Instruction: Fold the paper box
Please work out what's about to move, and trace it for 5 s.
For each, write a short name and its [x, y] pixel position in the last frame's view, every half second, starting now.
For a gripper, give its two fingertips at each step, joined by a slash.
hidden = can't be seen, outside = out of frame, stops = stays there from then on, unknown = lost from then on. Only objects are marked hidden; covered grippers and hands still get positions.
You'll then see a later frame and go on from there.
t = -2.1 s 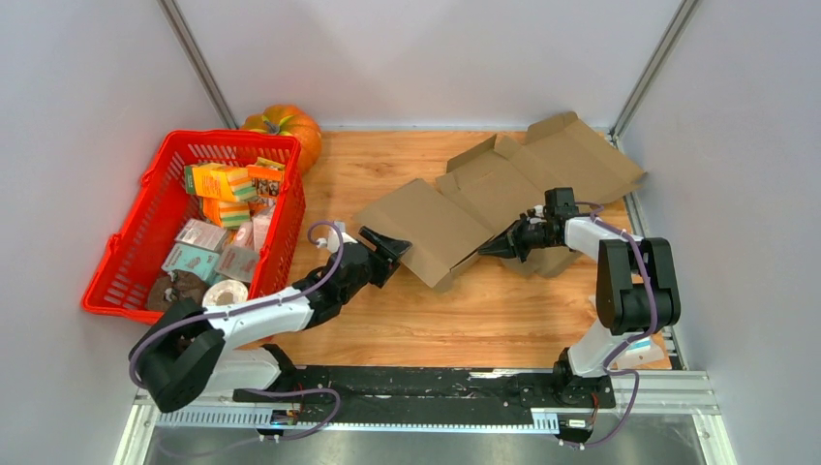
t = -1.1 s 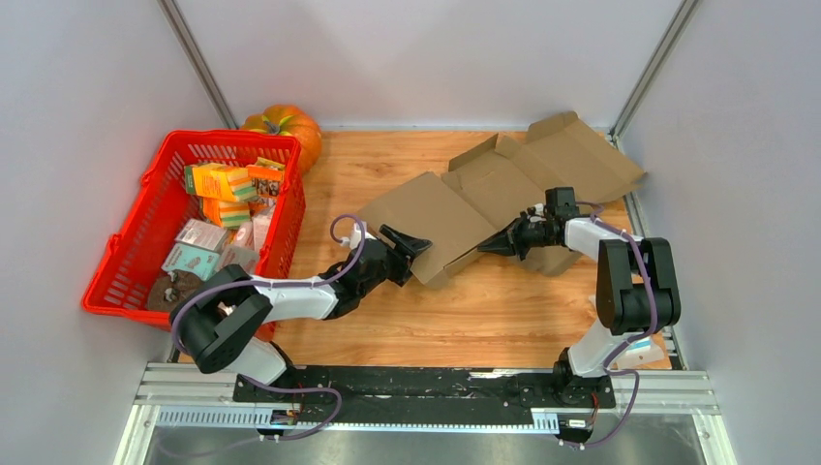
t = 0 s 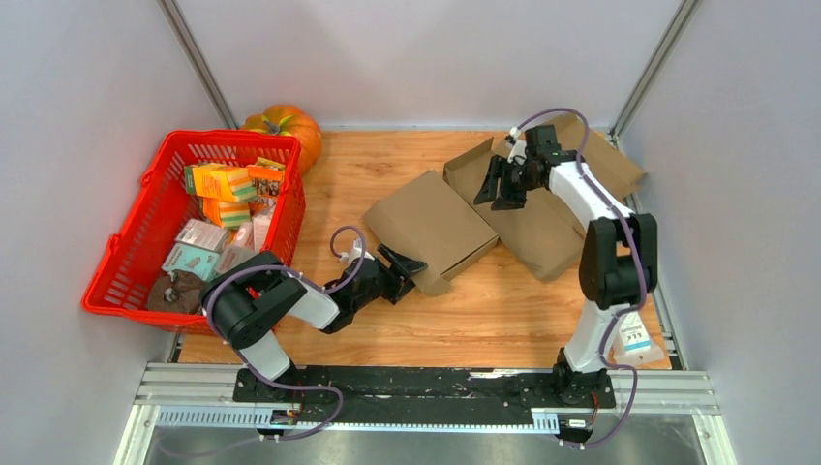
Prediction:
brown cardboard box: [430, 231] [430, 231] [430, 231] [421, 235] [414, 243] [415, 241] [422, 234] stops
robot's left gripper: [414, 280]/[424, 262] [413, 279]/[423, 262] [409, 272]/[410, 271] [394, 272]/[394, 272] [380, 290]/[380, 290] [375, 288]/[387, 275] [369, 284]/[378, 270] [387, 272]/[396, 259] [394, 264]/[405, 249] [402, 271]/[415, 254] [414, 261]/[425, 245]
robot's right gripper: [477, 201]/[492, 206] [472, 210]/[485, 213] [473, 216]/[493, 218] [468, 222]/[488, 224] [461, 231]/[470, 232] [464, 228]/[465, 229] stops

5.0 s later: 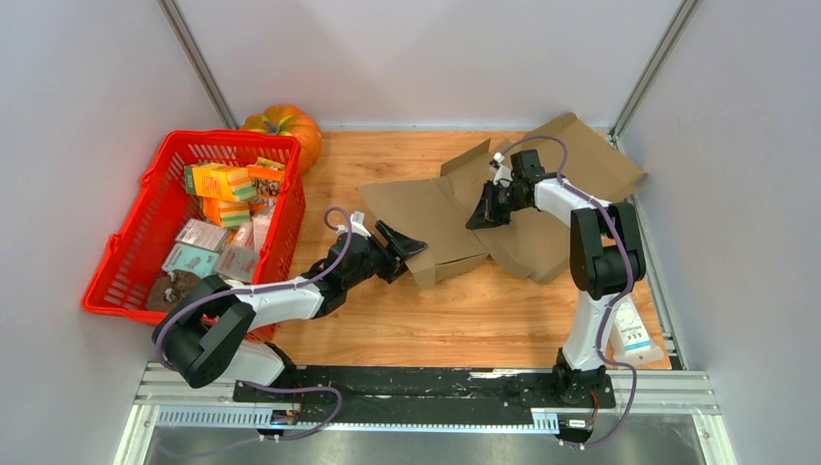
brown cardboard box: [423, 232] [419, 229] [383, 244] [367, 248] [369, 240] [376, 238] [381, 234] [394, 225] [404, 228] [412, 233] [420, 238]
robot's left gripper: [414, 260]/[425, 244] [410, 254]/[424, 240] [379, 272]/[398, 256] [373, 279]/[391, 261] [381, 272]/[400, 251] [372, 270]/[392, 251] [347, 216]/[372, 234] [390, 198]/[400, 231] [416, 201]/[417, 220] [424, 218]/[424, 218] [433, 219]/[433, 219]
robot's right gripper: [468, 226]/[468, 226] [462, 229]/[488, 235] [422, 306]/[445, 274] [389, 299]/[413, 266] [391, 281]/[414, 259] [402, 281]/[421, 261] [406, 277]/[425, 258] [418, 269]/[437, 251] [421, 267]/[440, 250] [432, 267]/[454, 249] [444, 264]/[479, 254]

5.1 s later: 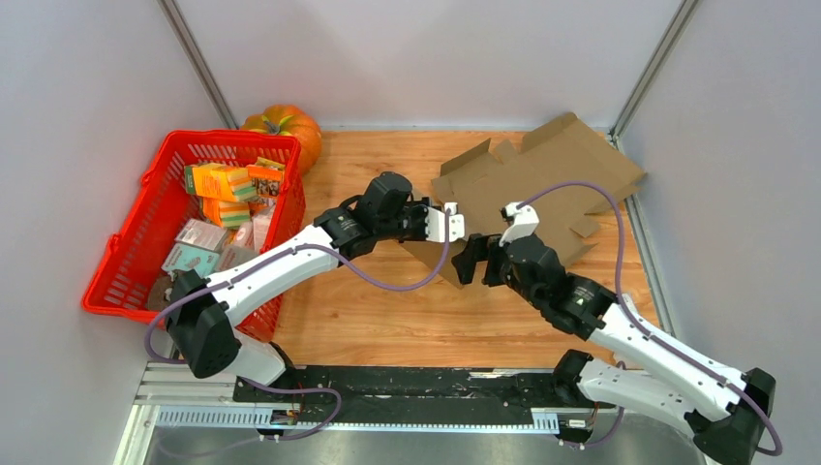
brown cardboard box: [422, 239] [422, 239] [421, 237] [416, 237] [410, 239] [408, 239] stops
robot's left gripper: [433, 219]/[433, 219] [434, 217]/[434, 217] [437, 215]/[437, 215] [391, 182]/[407, 205] [332, 205]/[349, 214] [334, 218]/[350, 227] [342, 222]/[342, 222] [343, 218]/[343, 218] [346, 219]/[346, 219] [348, 215]/[348, 215] [349, 213]/[349, 213]
robot's right gripper: [453, 260]/[489, 255] [466, 257]/[497, 252] [478, 240]/[485, 238] [480, 229]/[480, 229] [473, 223]/[473, 223] [469, 219]/[469, 219] [467, 219]/[467, 219] [467, 214]/[467, 214] stops

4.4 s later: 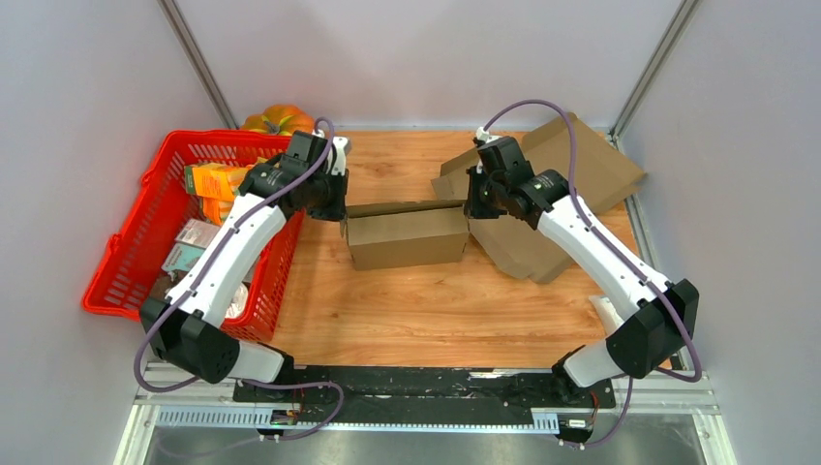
robot's left gripper: [348, 217]/[348, 217] [349, 213]/[349, 213] [350, 211]/[350, 211] [350, 214]/[350, 214] [348, 225]/[354, 225] [349, 226]/[349, 226] [350, 225]/[350, 225] [346, 228]/[354, 227] [347, 223]/[347, 223] [346, 221]/[346, 221] [334, 228]/[338, 228]

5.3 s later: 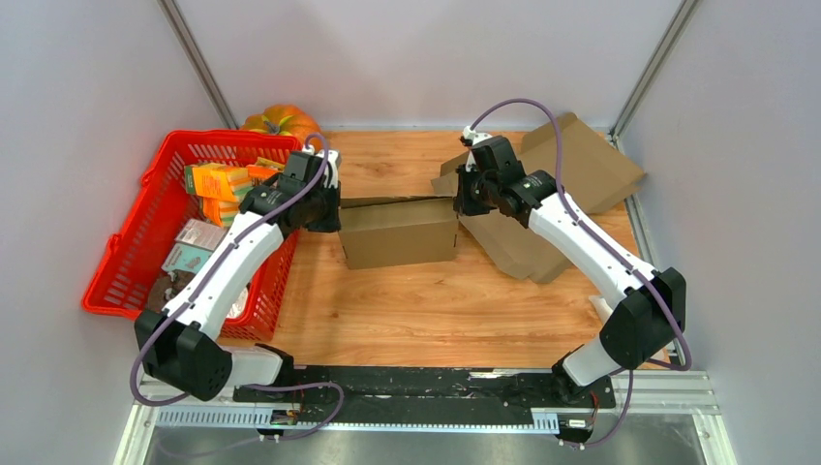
robot's left gripper: [339, 226]/[339, 226] [341, 226]/[341, 226] [328, 226]/[337, 226] [338, 218]/[338, 218] [336, 222]/[336, 222] [338, 210]/[338, 210] [340, 210]/[340, 210] [337, 207]/[345, 208] [356, 190]/[356, 190] [355, 207]/[355, 207] [354, 209]/[354, 209]
robot's right gripper: [455, 208]/[455, 208] [455, 208]/[455, 208] [455, 208]/[455, 208] [455, 208]/[455, 208] [455, 213]/[455, 213] [454, 212]/[454, 212] [454, 208]/[454, 208] [454, 208]/[454, 208] [445, 223]/[474, 217] [435, 187]/[439, 188] [431, 216]/[432, 217]

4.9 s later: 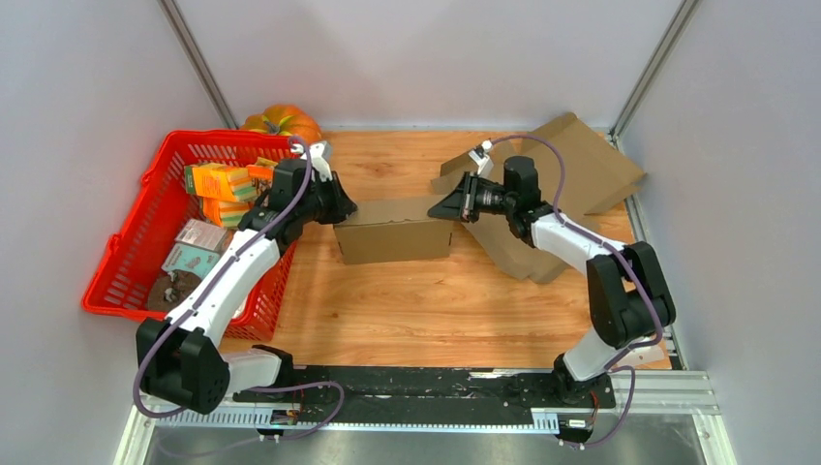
brown cardboard box: [393, 230] [395, 231] [394, 230] [384, 220] [370, 200] [363, 184] stops
flat cardboard box blank: [536, 197] [536, 197] [536, 197] [536, 197] [536, 197] [536, 197] [536, 196] [501, 194] [466, 209] [456, 238] [446, 268]
robot's left gripper: [355, 207]/[355, 207] [350, 237]/[354, 237] [350, 281]/[363, 283] [393, 268]/[396, 270] [371, 214]/[379, 216] [452, 225]/[473, 221] [474, 224]/[478, 220] [453, 187]/[453, 187] [378, 215]/[378, 215] [376, 223]/[376, 223] [352, 191]/[372, 203]
robot's right gripper: [429, 210]/[429, 210] [427, 237]/[435, 237] [440, 254]/[468, 250] [430, 249]/[453, 243] [407, 201]/[432, 200] [534, 216]/[563, 237] [532, 215]/[562, 235] [513, 190]/[546, 195] [427, 148]/[449, 111] [417, 177]/[425, 150] [443, 158]/[443, 158]

